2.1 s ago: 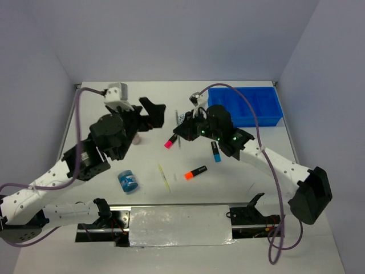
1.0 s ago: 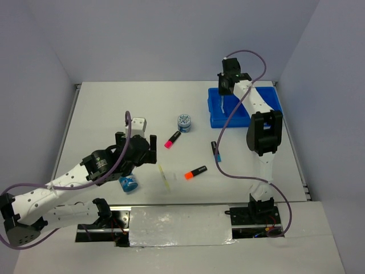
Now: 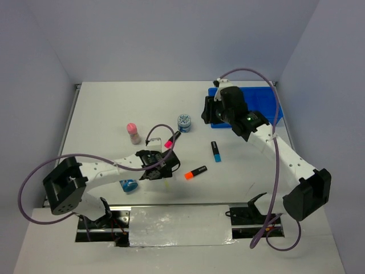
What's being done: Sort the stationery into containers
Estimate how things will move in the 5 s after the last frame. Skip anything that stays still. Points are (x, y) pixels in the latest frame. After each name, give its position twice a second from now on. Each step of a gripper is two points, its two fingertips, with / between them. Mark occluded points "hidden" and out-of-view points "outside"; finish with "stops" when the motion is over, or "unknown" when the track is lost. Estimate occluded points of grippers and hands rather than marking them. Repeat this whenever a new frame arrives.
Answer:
yellow pen: (164, 178) (164, 178) (159, 176) (142, 167) (136, 163) (143, 168) (159, 170) (174, 172) (182, 171) (182, 167) (181, 167)
clear pen cap: (175, 177) (175, 177) (175, 177) (175, 177) hidden hidden hidden hidden (191, 140) (187, 143) (186, 143)
robot's left gripper: (146, 174)/(165, 172) (153, 179)/(166, 176) (154, 181)/(156, 180) (140, 164)/(142, 164) (137, 164)/(138, 164) (142, 167)/(143, 167) (154, 172)/(155, 172) (179, 175)/(180, 176) (182, 169)/(183, 170) (182, 167)/(183, 168) (181, 166)/(182, 167)
robot's right gripper: (203, 115)/(211, 114) (204, 128)/(211, 126) (196, 138)/(203, 136) (179, 169)/(185, 167) (172, 179)/(178, 177) (172, 177)/(174, 176) (175, 167)/(176, 167) (190, 138)/(190, 138) (190, 138)/(191, 138) (186, 141)/(187, 141) (186, 142)/(187, 142)

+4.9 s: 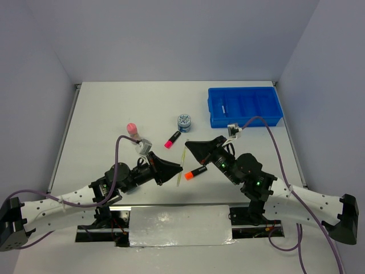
yellow pen: (181, 167) (181, 166) (181, 166) (181, 166) (181, 166) (180, 166) (179, 166) (177, 165) (177, 164) (176, 158) (176, 160)
clear pen cap: (186, 143) (185, 144) (188, 141) (187, 142) (185, 143) (184, 143) (183, 144) (181, 146) (180, 147) (178, 142) (177, 144)
robot's left gripper: (181, 166)/(182, 167) (181, 166)/(181, 167) (180, 166)/(181, 167) (180, 166)/(181, 167) (181, 166)/(181, 167) (180, 166)/(181, 167) (179, 165)/(179, 166) (177, 164)/(178, 165) (176, 163)/(177, 164) (176, 158)/(177, 159) (179, 157)/(183, 160)
robot's right gripper: (187, 142)/(187, 141) (185, 142)/(185, 142) (188, 139)/(189, 139) (186, 140)/(187, 140) (185, 141)/(186, 140) (184, 142)/(184, 142) (182, 142)/(183, 142) (181, 144)/(181, 144) (179, 145)/(179, 145) (174, 150)/(177, 148) (174, 152)/(174, 152)

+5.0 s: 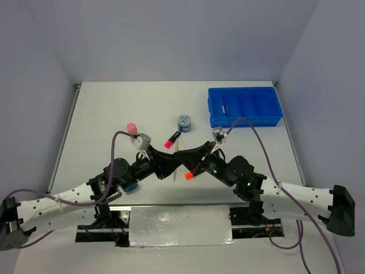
yellow pen: (176, 160) (177, 162) (178, 165) (178, 166) (174, 163) (173, 158) (183, 147) (198, 131) (210, 117) (221, 103) (220, 107)
clear pen cap: (177, 144) (178, 145) hidden hidden hidden hidden hidden (201, 119) hidden hidden hidden
robot's left gripper: (179, 157)/(183, 160) (184, 161)/(184, 162) (185, 167)/(186, 168) (185, 167)/(186, 168) (179, 163)/(180, 164) (180, 159)/(181, 160) (179, 155)/(186, 164) (162, 149)/(181, 156) (145, 155)/(165, 162) (134, 158)/(155, 165) (124, 157)/(144, 163)
robot's right gripper: (174, 152)/(174, 152) (174, 156)/(178, 150) (175, 148)/(180, 142) (174, 148)/(175, 148) (170, 146)/(170, 145) (168, 148)/(170, 146) (170, 151)/(171, 150) (201, 111)/(203, 111) (221, 89)/(222, 89) (221, 94)/(223, 94) (218, 98)/(227, 98)

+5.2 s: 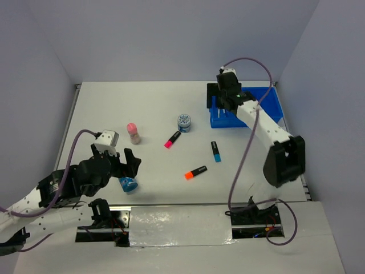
blue-capped black highlighter: (216, 151) (216, 151) (214, 152) (205, 148) (220, 123) (236, 107) (237, 112) stops
robot's left gripper: (120, 155)/(141, 159) (123, 154)/(144, 157) (126, 154)/(146, 158) (126, 154)/(146, 158) (125, 154)/(146, 158) (126, 154)/(147, 158) (127, 154)/(148, 159) (120, 153)/(142, 156) (119, 153)/(140, 155) (116, 153)/(137, 155) (118, 155)/(139, 158)
robot's right gripper: (211, 103)/(230, 103) (210, 144)/(225, 142) (211, 153)/(220, 152) (201, 149)/(206, 148) (227, 104)/(232, 103) (234, 108)/(240, 108) (225, 109)/(244, 110) (196, 148)/(215, 147) (192, 163)/(210, 170) (182, 166)/(197, 174) (196, 171)/(199, 172)

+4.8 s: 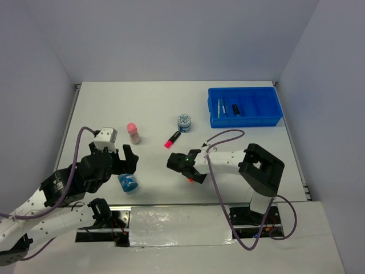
orange-capped black highlighter: (195, 172) (195, 161) (230, 98) (234, 105) (231, 111) stops
pink-capped black highlighter: (173, 140) (173, 140) (173, 140) (173, 140) (173, 140) (173, 140) (173, 141) (174, 148) (187, 149) (193, 147) (193, 144)
robot's left gripper: (117, 154)/(138, 156) (118, 156)/(139, 158) (120, 156)/(141, 159) (124, 157)/(144, 161) (132, 158)/(153, 164) (158, 141)/(174, 147) (163, 138)/(175, 143) (167, 153)/(172, 155) (185, 150)/(190, 153) (189, 149)/(194, 152) (189, 146)/(194, 149)
robot's right gripper: (193, 172)/(201, 177) (190, 162)/(196, 162) (228, 98)/(234, 98) (233, 107)/(238, 106) (230, 105)/(248, 105) (212, 121)/(228, 117) (212, 138)/(226, 133) (213, 137)/(226, 132) (204, 141)/(215, 145) (198, 138)/(208, 142) (205, 138)/(212, 141)

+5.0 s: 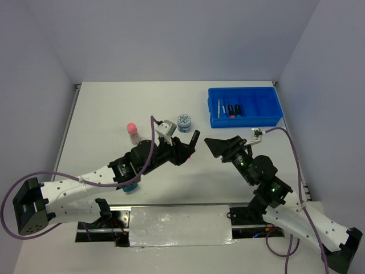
pink-capped black highlighter: (193, 144) (197, 147) (214, 118) (228, 105) (230, 109) stops
blue jar with patterned lid: (184, 123) (184, 123) (184, 123) (184, 123) (184, 123) (184, 123) (184, 123) (184, 123) (184, 123) (195, 117) (240, 92)
robot's left gripper: (189, 146)/(194, 149) (193, 148)/(198, 152) (172, 137)/(191, 142) (127, 150)/(149, 155) (121, 156)/(142, 162) (125, 154)/(146, 160) (121, 153)/(142, 157) stops
robot's right gripper: (205, 138)/(212, 140) (193, 139)/(194, 139) (214, 105)/(217, 105) (236, 101)/(238, 101) (236, 97)/(243, 97) (212, 96)/(230, 96) (176, 114)/(192, 109) (177, 122)/(192, 117) (177, 123)/(191, 118) (180, 124)/(192, 120) (245, 89)/(258, 94)

